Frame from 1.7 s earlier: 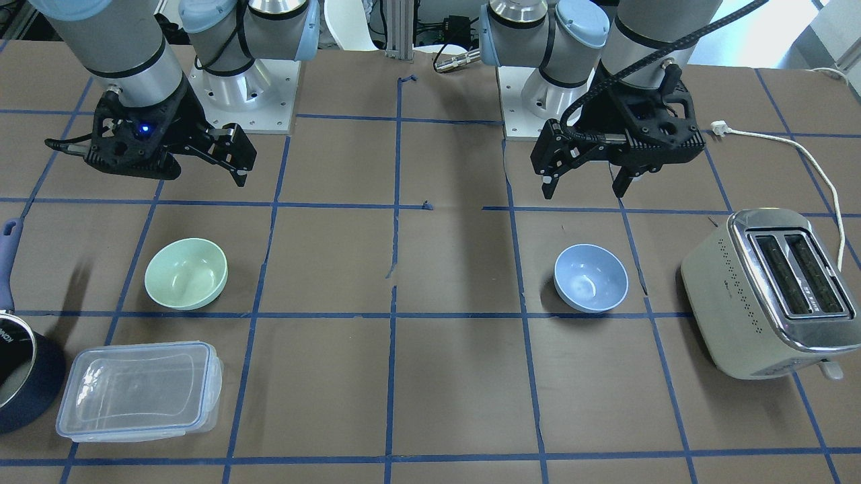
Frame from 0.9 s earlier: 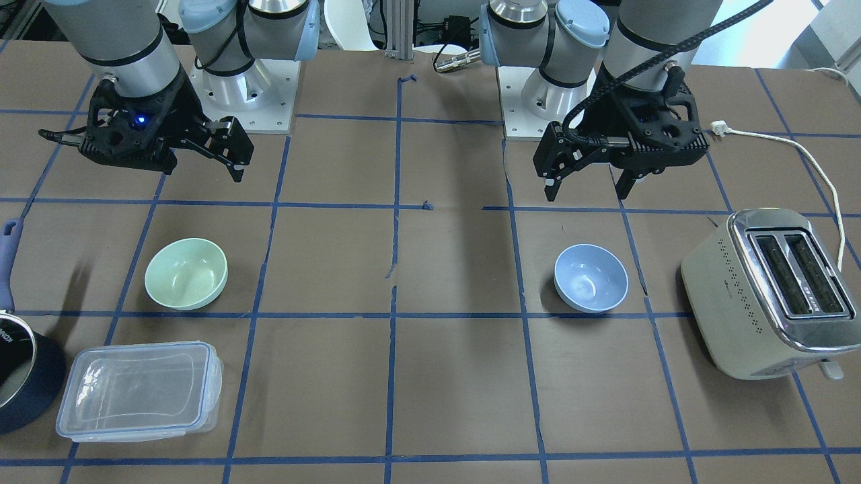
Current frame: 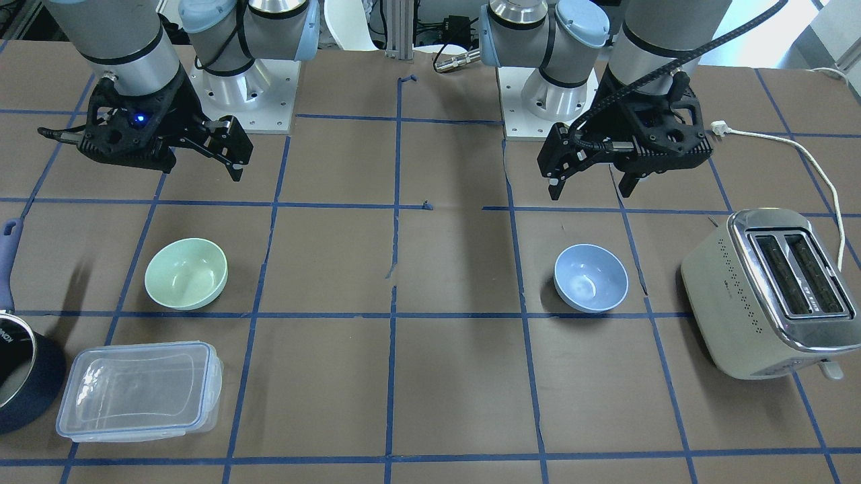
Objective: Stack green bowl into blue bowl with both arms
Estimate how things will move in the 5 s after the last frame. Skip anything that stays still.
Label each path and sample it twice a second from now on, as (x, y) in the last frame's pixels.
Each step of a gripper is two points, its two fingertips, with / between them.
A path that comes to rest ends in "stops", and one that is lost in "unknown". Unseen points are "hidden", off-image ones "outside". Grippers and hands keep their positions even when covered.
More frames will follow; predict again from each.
blue bowl: (591, 278) (591, 278) (591, 278) (591, 278) (591, 278) (591, 278) (591, 278) (591, 278) (584, 280) (572, 285) (559, 289)
robot's left gripper: (619, 187)/(555, 193) (619, 188)/(555, 193) (619, 188)/(555, 193) (620, 189)/(556, 193) (620, 189)/(556, 193) (621, 189)/(556, 193) (654, 202)/(594, 207) (671, 237)/(620, 239) (654, 265)/(613, 265) (629, 273)/(611, 273) (606, 278)/(604, 278)
robot's right gripper: (237, 176)/(174, 169) (237, 176)/(174, 168) (237, 176)/(175, 168) (238, 176)/(175, 168) (234, 176)/(170, 167) (232, 176)/(168, 167) (232, 176)/(169, 167) (224, 180)/(161, 170) (171, 206)/(106, 190) (191, 263)/(132, 250) (209, 278)/(151, 279)

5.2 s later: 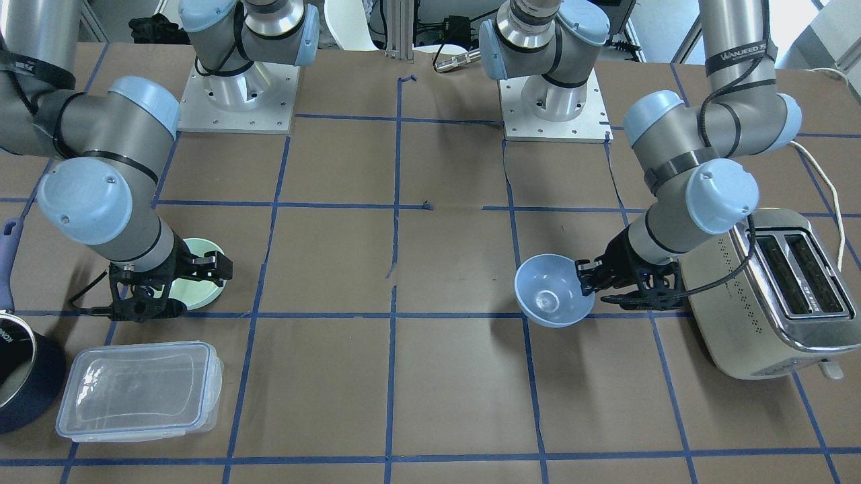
green bowl: (186, 273) (186, 273) (184, 274) (177, 280) (182, 282) (223, 277) (264, 272) (310, 269) (365, 269) (387, 272) (390, 277)
blue bowl: (554, 290) (469, 287) (405, 284) (398, 285) stops
robot's left gripper: (586, 285)/(584, 285) (487, 281)/(484, 281) (439, 272)/(437, 272) (429, 271)/(427, 271) (442, 277)/(416, 280) (513, 267)/(469, 268) (593, 222)/(540, 219) (603, 197)/(539, 193) stops
robot's right gripper: (218, 281)/(162, 283) (236, 282)/(184, 286) (244, 277)/(194, 281) (231, 279)/(208, 280) (211, 284)/(209, 284) (225, 290)/(222, 289) (312, 283)/(309, 282) (394, 293)/(391, 291) (418, 290)/(416, 289) (425, 285)/(423, 283) (431, 296)/(404, 284)

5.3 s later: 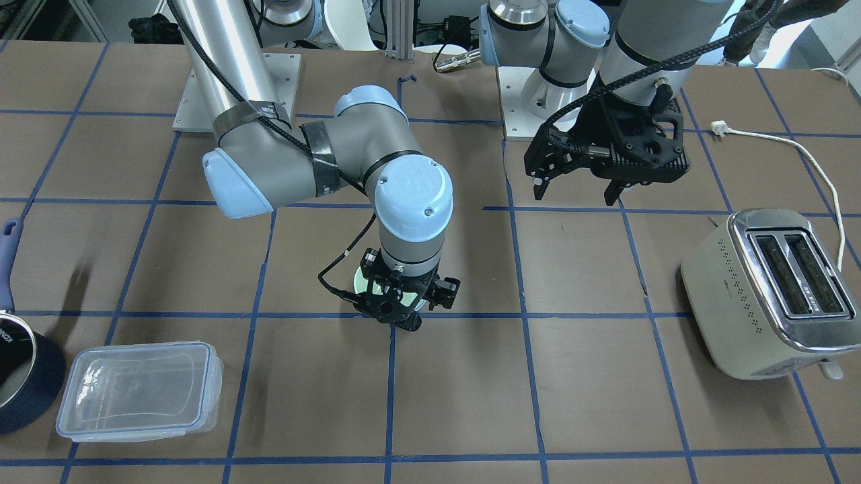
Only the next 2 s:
robot's right gripper: (411, 311)/(362, 293) (299, 324)/(242, 304) (239, 283)/(174, 267) (215, 228)/(150, 216) (219, 207)/(153, 197)

